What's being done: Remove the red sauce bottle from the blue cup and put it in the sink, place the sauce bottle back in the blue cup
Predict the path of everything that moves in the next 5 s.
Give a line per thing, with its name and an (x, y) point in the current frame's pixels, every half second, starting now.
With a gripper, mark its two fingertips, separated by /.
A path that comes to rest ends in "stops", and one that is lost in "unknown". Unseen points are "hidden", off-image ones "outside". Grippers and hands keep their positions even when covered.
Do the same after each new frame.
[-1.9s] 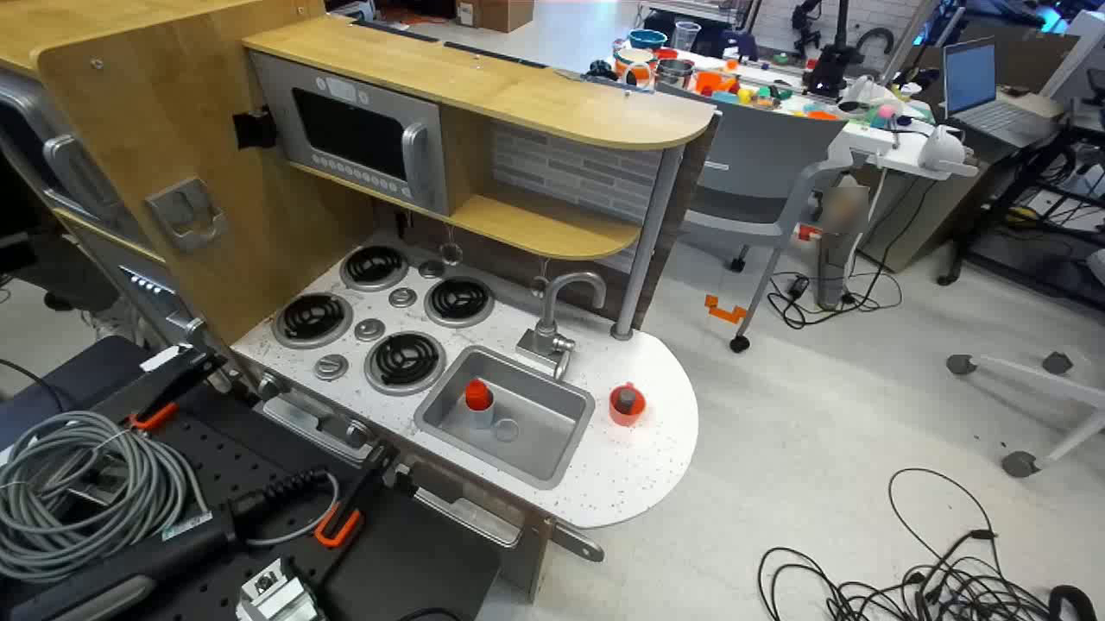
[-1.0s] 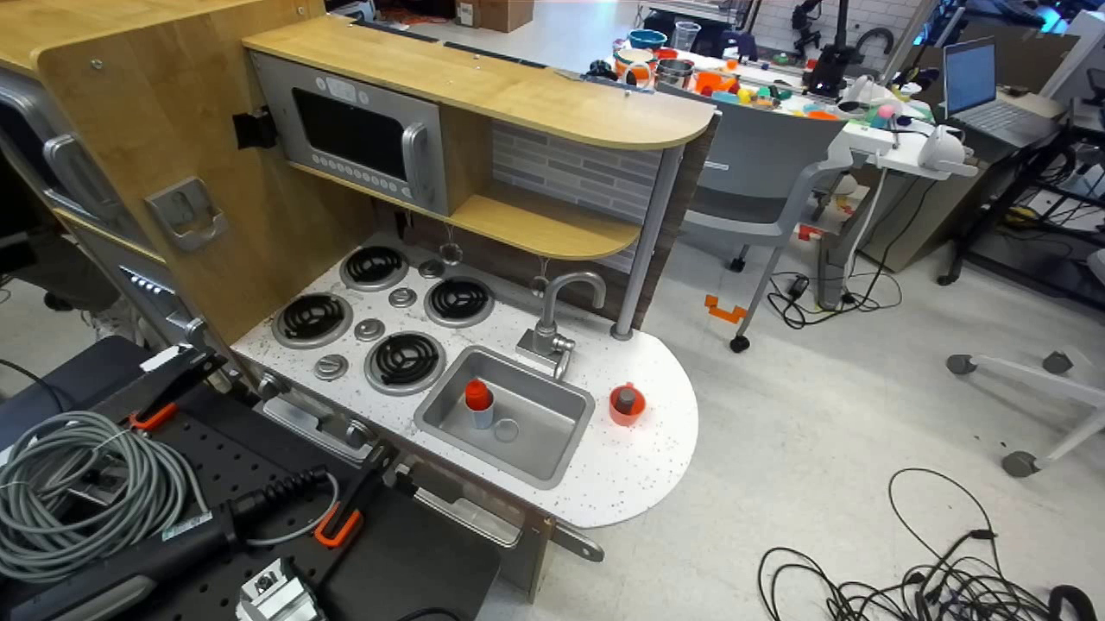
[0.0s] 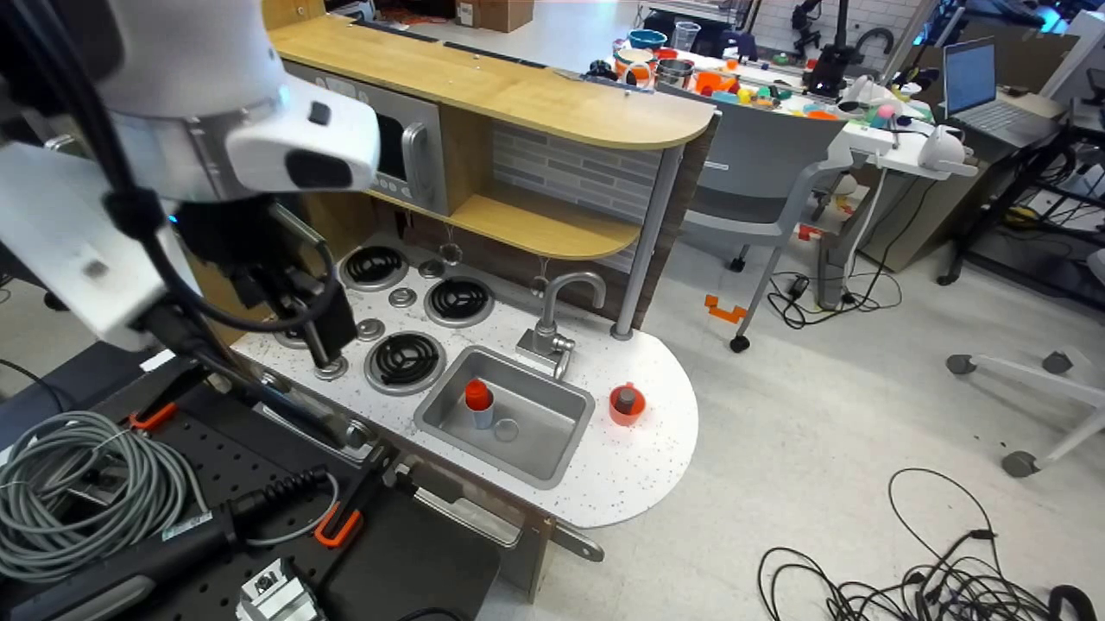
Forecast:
gripper: (330, 359)/(264, 307) (409, 408)/(350, 371) (464, 408)/(410, 382) (478, 392)/(427, 374) (485, 391)/(436, 376) (493, 390)/(446, 377) (497, 389)/(449, 376) (502, 391)/(454, 377) (500, 393)/(457, 378) (490, 394)/(471, 387) (484, 397)/(465, 389)

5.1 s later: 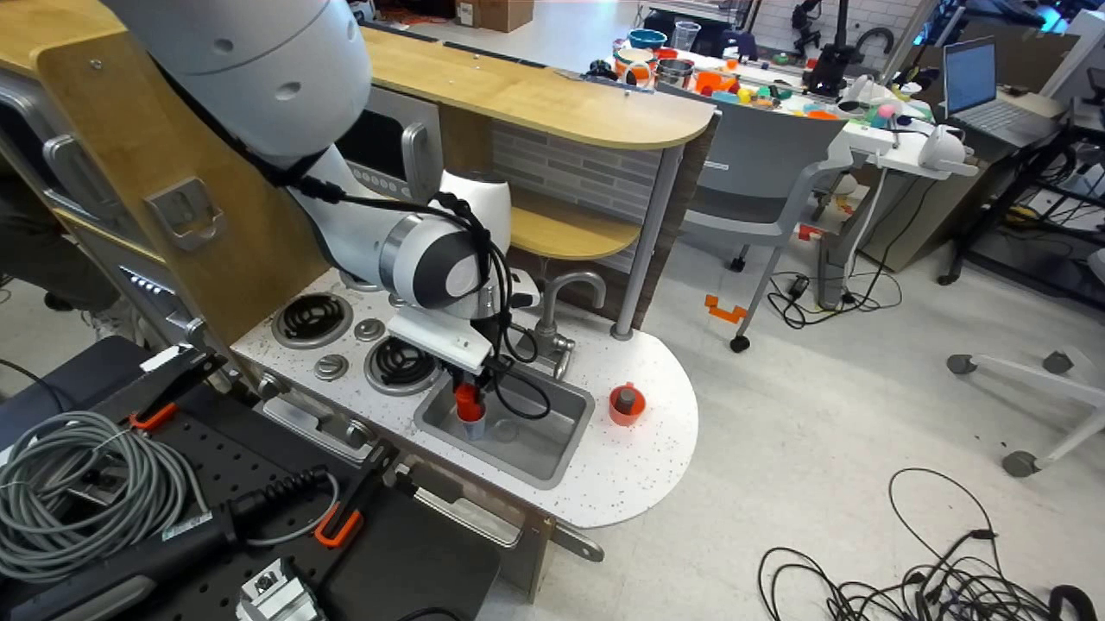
red sauce bottle: (470, 405) (466, 388) (514, 393) (527, 408) (532, 417) (526, 415) stops
gripper: (480, 398)/(461, 390) (478, 381)/(459, 368) (526, 387)/(508, 372) (523, 420)/(508, 403) (548, 415)/(534, 399) (536, 413)/(523, 397) (533, 414)/(508, 386) (510, 413)/(477, 376) (524, 404)/(487, 367) (544, 414)/(499, 386) (544, 416)/(498, 394)

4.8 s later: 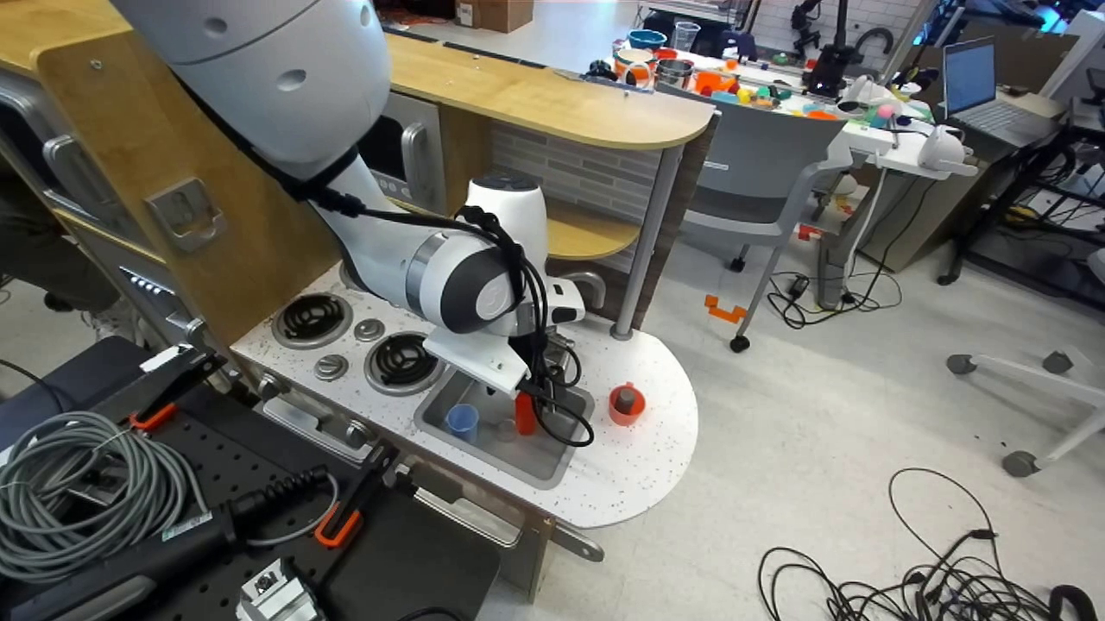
red sauce bottle: (525, 411) (525, 411) (525, 411) (525, 411) (526, 415) (515, 409) (486, 394) (466, 391) (463, 398) (460, 404) (460, 412)
gripper: (542, 416)/(497, 391) (551, 419)/(506, 397) (552, 415)/(508, 395) (546, 413)/(513, 399) (544, 412)/(527, 404) (525, 408)/(508, 399) (502, 392)/(484, 382) (471, 381)/(452, 373) (467, 385)/(447, 377) (468, 392)/(449, 384) (469, 401)/(450, 393)

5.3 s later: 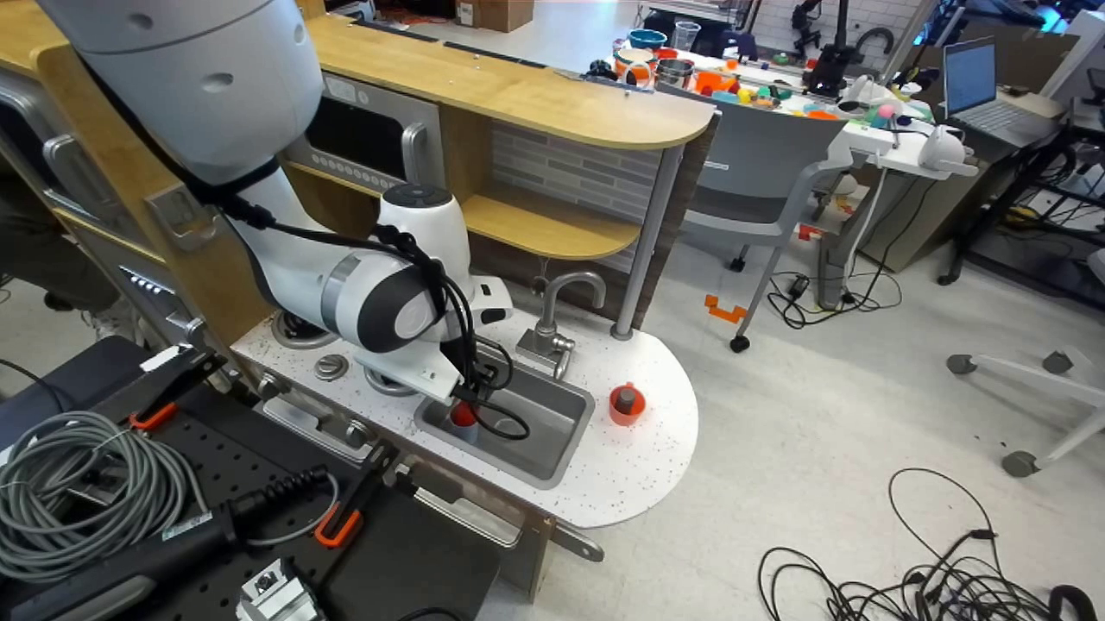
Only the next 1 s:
gripper: (475, 405)/(446, 393) (489, 403)/(442, 382) (442, 439)/(394, 405)

